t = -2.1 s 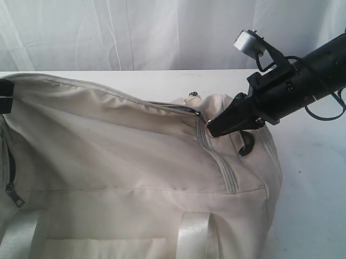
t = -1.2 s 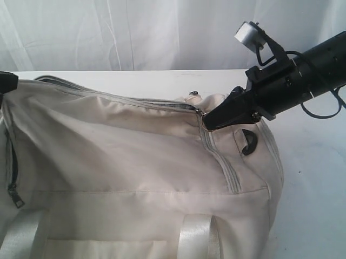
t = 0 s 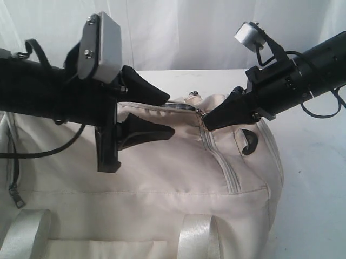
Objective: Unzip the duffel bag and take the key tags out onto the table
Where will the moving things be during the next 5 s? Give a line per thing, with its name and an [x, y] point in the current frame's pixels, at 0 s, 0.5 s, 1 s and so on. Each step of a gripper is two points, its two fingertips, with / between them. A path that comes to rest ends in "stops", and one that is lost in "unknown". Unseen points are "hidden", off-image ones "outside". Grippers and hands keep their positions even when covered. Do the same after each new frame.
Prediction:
beige duffel bag: [135, 176] [135, 176] [135, 176] [135, 176] [135, 173] [135, 170] [136, 171] [136, 169] [135, 167] stops
robot's left gripper: [167, 100]/[174, 134] [177, 105]/[189, 133] [178, 98]/[191, 125] [181, 115]/[183, 120] [180, 95]/[182, 97] [172, 75]/[175, 78] [177, 75]/[180, 78] [177, 69]/[180, 72] [176, 61]/[179, 63] [177, 60]/[179, 62] [169, 60]/[172, 62]
robot's right gripper: [204, 126]/[204, 126] [204, 126]/[204, 126] [204, 126]/[204, 126] [204, 126]/[204, 126] [207, 121]/[207, 121] [211, 129]/[211, 129] [233, 138]/[234, 138] [233, 127]/[233, 127] [240, 83]/[240, 83] [220, 70]/[220, 70] [234, 127]/[234, 127]

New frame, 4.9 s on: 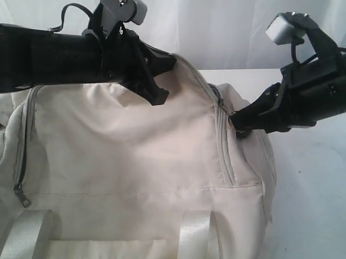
beige duffel bag: [135, 165] [135, 165] [135, 163] [135, 163] [135, 168] [135, 170] [135, 172] [135, 173] [135, 175] stops
robot's left gripper: [169, 60]/[172, 62] [168, 61]/[171, 63] [165, 47]/[168, 50] [162, 50]/[165, 52] [161, 81]/[163, 86] [147, 82]/[153, 96] outside/[80, 13] outside outside outside outside/[2, 77]
robot's right gripper: [233, 124]/[233, 124] [247, 179]/[247, 178] [252, 214]/[252, 213] [247, 102]/[274, 88] [181, 120]/[196, 94] [169, 129]/[169, 128] [174, 176]/[174, 175] outside outside stops

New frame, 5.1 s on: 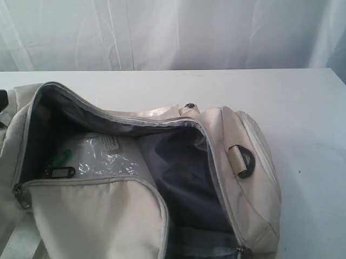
robot's left gripper: outside/[7, 93] [21, 121]/[50, 132] [56, 151]/[80, 168] [75, 167]/[92, 191] [94, 154]/[111, 179] [84, 142]/[103, 164] outside outside stops
robot's right gripper: outside outside outside outside outside outside [124, 229]/[151, 184] [122, 203]/[149, 173] [131, 207]/[144, 192] [98, 193]/[101, 191] outside

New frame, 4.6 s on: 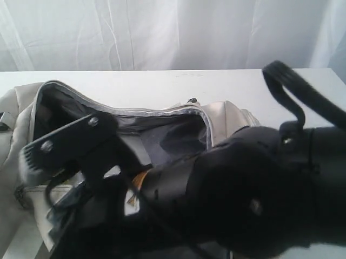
ring of colourful key tags: hidden [57, 170] [57, 170] hidden hidden hidden hidden [116, 129] [199, 145] [291, 182] [303, 189]
robot's right gripper: [67, 228]/[70, 225] outside outside/[37, 128] [34, 190]/[75, 165] [27, 194]/[58, 166] [42, 174]/[45, 172] [64, 117]/[66, 115] [103, 75]/[106, 72] outside outside [304, 144]/[307, 142]

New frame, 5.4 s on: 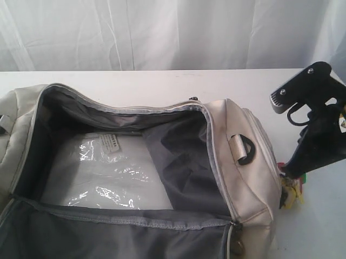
ring of colourful key tags: [289, 186] [303, 203] [308, 203] stops
robot's right gripper: [303, 143]/[306, 141] [308, 172]/[311, 170] [294, 181]/[320, 165] [316, 125]/[345, 114] outside outside outside outside stops

